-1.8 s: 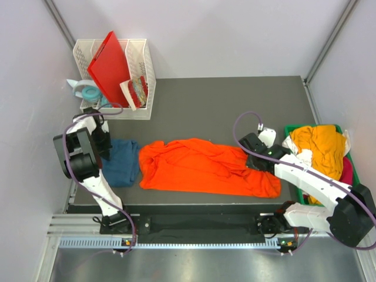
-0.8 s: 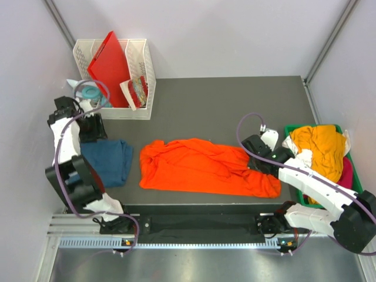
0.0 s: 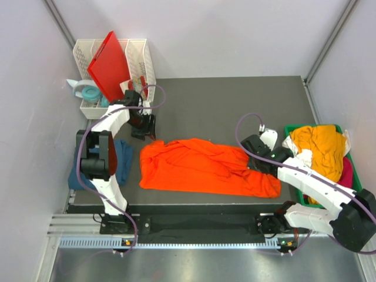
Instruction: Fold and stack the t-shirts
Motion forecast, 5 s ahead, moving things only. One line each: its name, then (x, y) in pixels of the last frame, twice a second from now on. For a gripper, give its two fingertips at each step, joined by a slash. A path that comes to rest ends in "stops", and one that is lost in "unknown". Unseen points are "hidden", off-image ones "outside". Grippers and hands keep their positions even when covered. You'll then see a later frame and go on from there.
robot's left gripper: (145, 139)/(156, 139) (140, 148)/(151, 148) (146, 150)/(146, 150) (140, 129)/(140, 129) (144, 156)/(144, 156) (139, 177)/(139, 177) (138, 178)/(140, 179) (141, 157)/(150, 161) (143, 164)/(148, 166) (141, 168)/(147, 170) (143, 173)/(143, 173)

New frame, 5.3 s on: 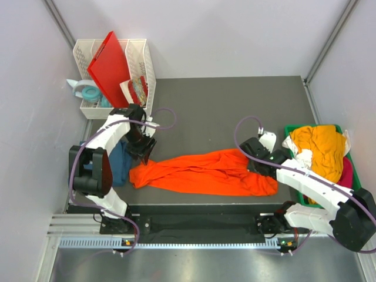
orange t-shirt: (209, 174) (209, 174) (209, 174) (209, 174) (209, 174) (209, 174) (209, 174) (207, 173) (201, 156) (205, 119) (205, 100)
robot's left gripper: (138, 160)/(147, 164) (129, 167)/(138, 171) (131, 172)/(138, 175) (135, 175)/(135, 175) (132, 172)/(140, 175) (134, 175)/(138, 177) (135, 174)/(136, 175) (134, 160)/(134, 160) (131, 125)/(131, 125) (111, 93)/(111, 93) (92, 63)/(92, 63)
robot's right gripper: (255, 166)/(255, 166) (255, 167)/(255, 167) (255, 167)/(255, 167) (255, 167)/(255, 167) (255, 167)/(255, 167) (254, 167)/(254, 167) (254, 166)/(254, 166) (254, 165)/(254, 165) (263, 129)/(263, 129) (308, 84)/(308, 84) (348, 54)/(348, 54)

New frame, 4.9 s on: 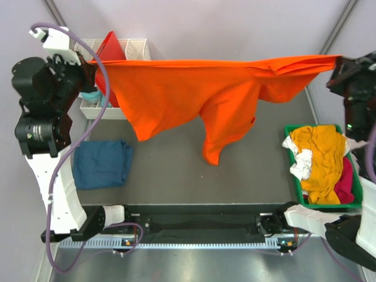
orange t-shirt: (206, 97) (201, 117) (206, 106) (209, 129) (205, 117) (217, 104) (226, 101) (219, 134) (203, 162) (204, 164) (206, 153)
robot's left gripper: (94, 64)/(94, 64) (91, 63)/(91, 63) (83, 84)/(83, 84) (107, 81)/(107, 81) (127, 59)/(127, 59) (115, 28)/(115, 28) (111, 76)/(111, 76) (94, 82)/(94, 82) (134, 106)/(134, 106) (142, 114)/(142, 114) (152, 101)/(152, 101)
robot's right gripper: (341, 56)/(341, 56) (310, 52)/(310, 52) (373, 56)/(373, 56) (327, 46)/(327, 46) (292, 36)/(292, 36) (317, 13)/(317, 13) (334, 53)/(334, 53) outside (283, 88)/(283, 88) (265, 92)/(265, 92) (262, 79)/(262, 79)

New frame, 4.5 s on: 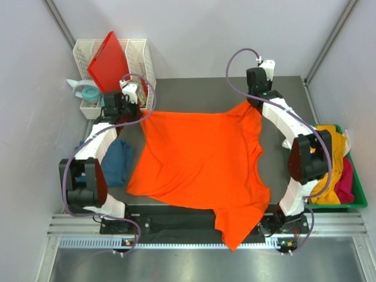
orange t-shirt: (204, 164) (206, 153) (208, 142) (209, 140) (208, 141) (206, 145) (206, 147) (206, 150) stops
robot's left gripper: (142, 114)/(142, 114) (152, 101)/(152, 101) (154, 88)/(154, 88) (159, 87)/(159, 87) (154, 88)/(154, 88) (152, 90)/(152, 90) (150, 92)/(150, 92) (150, 99)/(150, 99) (151, 110)/(151, 110) (150, 119)/(150, 119) (149, 122)/(150, 123)
robot's right gripper: (265, 92)/(265, 92) (262, 79)/(262, 79) (260, 72)/(260, 72) (260, 77)/(260, 77) (261, 89)/(261, 89) (263, 113)/(263, 113) (267, 118)/(267, 118) (264, 136)/(264, 136) (264, 140)/(264, 140) (261, 146)/(261, 146) (258, 151)/(260, 151)

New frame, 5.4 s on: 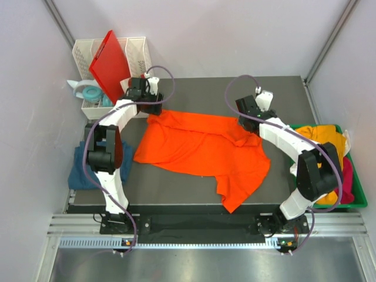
orange t-shirt: (207, 152) (207, 152) (209, 151) (219, 144) (225, 138) stops
robot's left gripper: (149, 109)/(161, 111) (162, 103)/(170, 105) (171, 109)/(178, 111) (174, 114)/(180, 116) (171, 112)/(181, 115) (173, 116)/(174, 116) (171, 141)/(171, 141) (160, 139)/(160, 139) (157, 139)/(158, 139) (155, 137)/(158, 137) (151, 156)/(158, 157)
robot's right gripper: (248, 122)/(263, 127) (250, 126)/(250, 126) (251, 125)/(251, 125) (262, 116)/(262, 116) (260, 109)/(268, 112) (239, 122)/(239, 122) (248, 151)/(248, 151) (250, 154)/(250, 154) (253, 159)/(256, 160) (250, 150)/(260, 154) (250, 159)/(260, 162)

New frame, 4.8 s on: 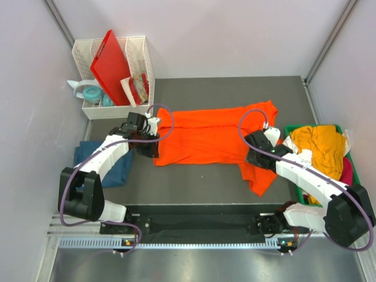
robot's left gripper: (154, 155)/(158, 156) (151, 157)/(160, 159) (154, 162)/(161, 164) (148, 147)/(157, 149) (133, 151)/(142, 152) (133, 141)/(145, 142) (126, 134)/(145, 135) (126, 134)/(144, 134) (126, 134)/(144, 134) (143, 114)/(163, 113) (142, 159)/(161, 152)
robot's right gripper: (251, 159)/(261, 162) (250, 158)/(260, 162) (250, 158)/(260, 161) (252, 160)/(262, 164) (252, 161)/(262, 164) (242, 157)/(252, 159) (244, 150)/(255, 151) (252, 126)/(264, 129) (257, 134)/(268, 136) (257, 137)/(269, 138) (259, 142)/(270, 142)

